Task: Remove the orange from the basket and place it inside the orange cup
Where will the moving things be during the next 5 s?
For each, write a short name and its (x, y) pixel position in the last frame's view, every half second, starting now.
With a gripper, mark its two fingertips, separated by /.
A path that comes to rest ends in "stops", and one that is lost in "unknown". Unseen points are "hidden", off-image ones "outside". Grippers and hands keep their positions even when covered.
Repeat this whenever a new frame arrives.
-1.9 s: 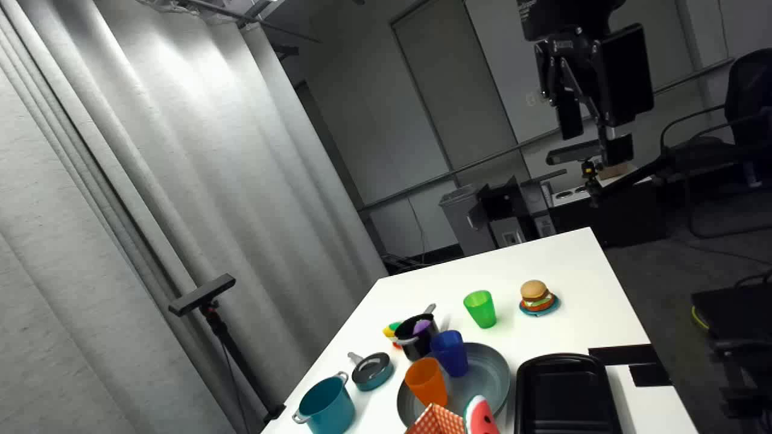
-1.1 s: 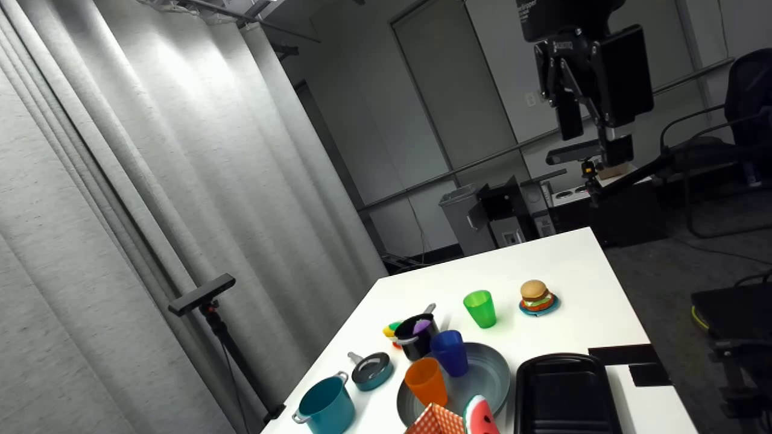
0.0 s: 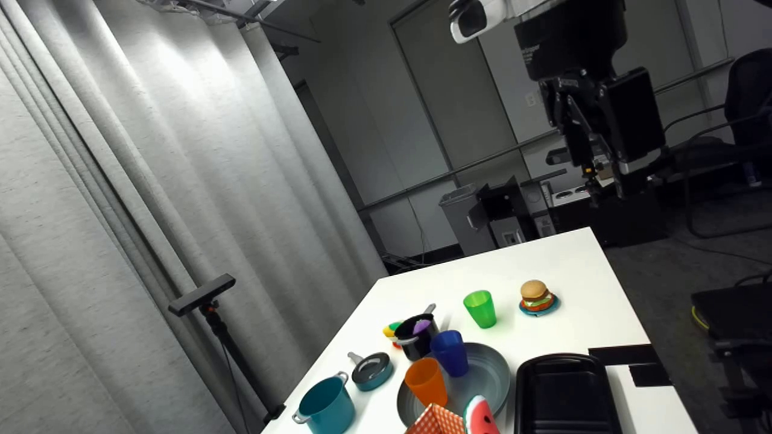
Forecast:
gripper: (585, 163)/(631, 191) (577, 221)/(625, 260) (550, 272)/(590, 321) (567, 266)/(620, 316) (576, 264)/(634, 314) (567, 282)/(620, 335) (524, 317)/(562, 371) (471, 339)/(496, 392) (438, 364)/(454, 420) (434, 380)/outside (433, 380)/outside

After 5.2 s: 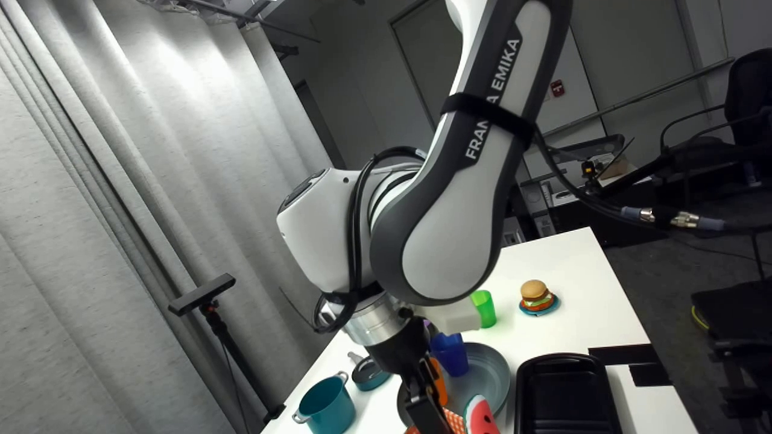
gripper: (434, 381)/outside (443, 391)/outside (445, 400)/outside (429, 405)/outside (423, 419)/outside (431, 428)/outside (445, 422)/outside (448, 420)/outside (439, 413)/outside (443, 428)/outside (436, 429)/outside

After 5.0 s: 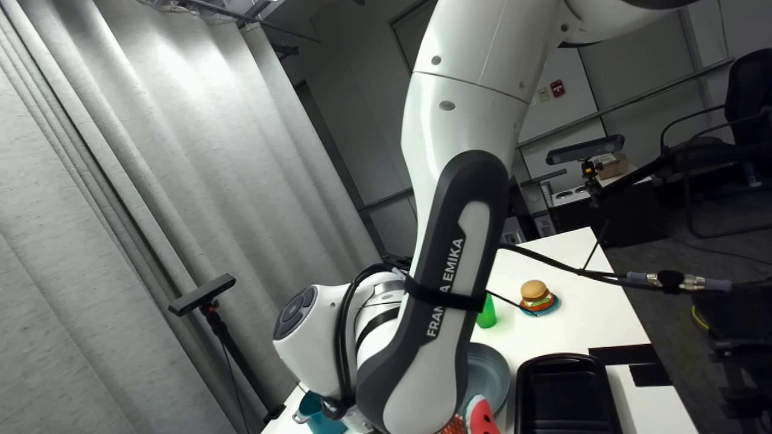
gripper: (436, 429)/outside (435, 429)/outside (429, 417)/outside (433, 418)/outside outside outside (413, 410)/(410, 421) (420, 375)/(417, 385) (436, 355)/(434, 364) (438, 351)/(435, 360) (430, 354)/(427, 362)

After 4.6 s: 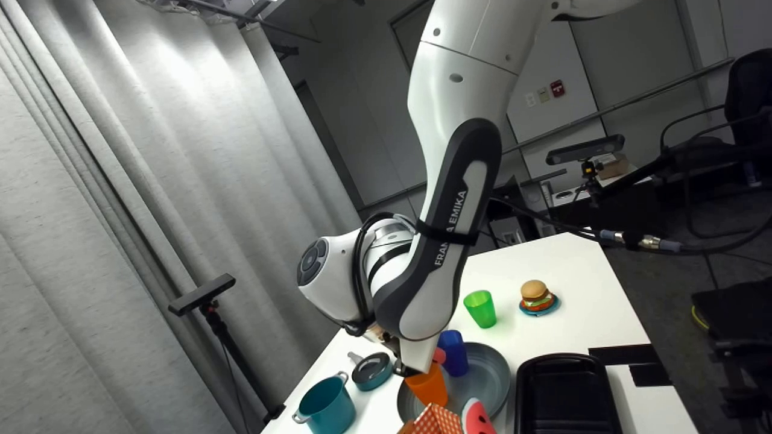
gripper: (437, 351)/(434, 360) (429, 354)/(426, 363) (425, 354)/(423, 363) (424, 354)/(421, 363) (424, 353)/(420, 364) (425, 339)/(415, 376) (424, 336)/(413, 379) (427, 339)/(414, 382) (428, 341)/(416, 386) (434, 334)/(423, 381) (451, 325)/(439, 374)

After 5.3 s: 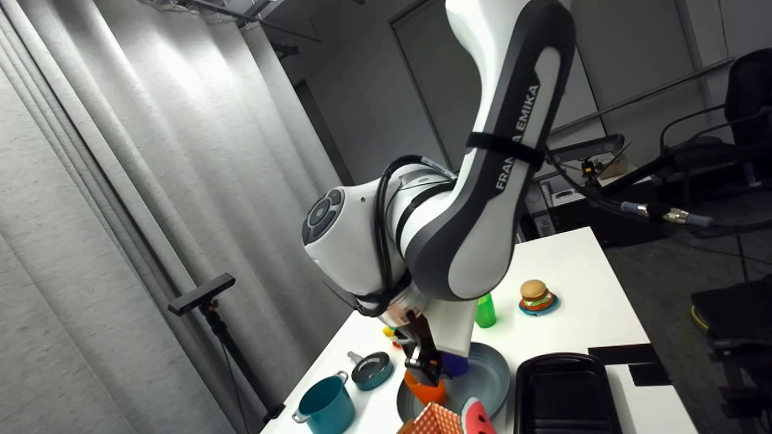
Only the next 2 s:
gripper: (460, 323)/(448, 375) (474, 319)/(464, 373) stops

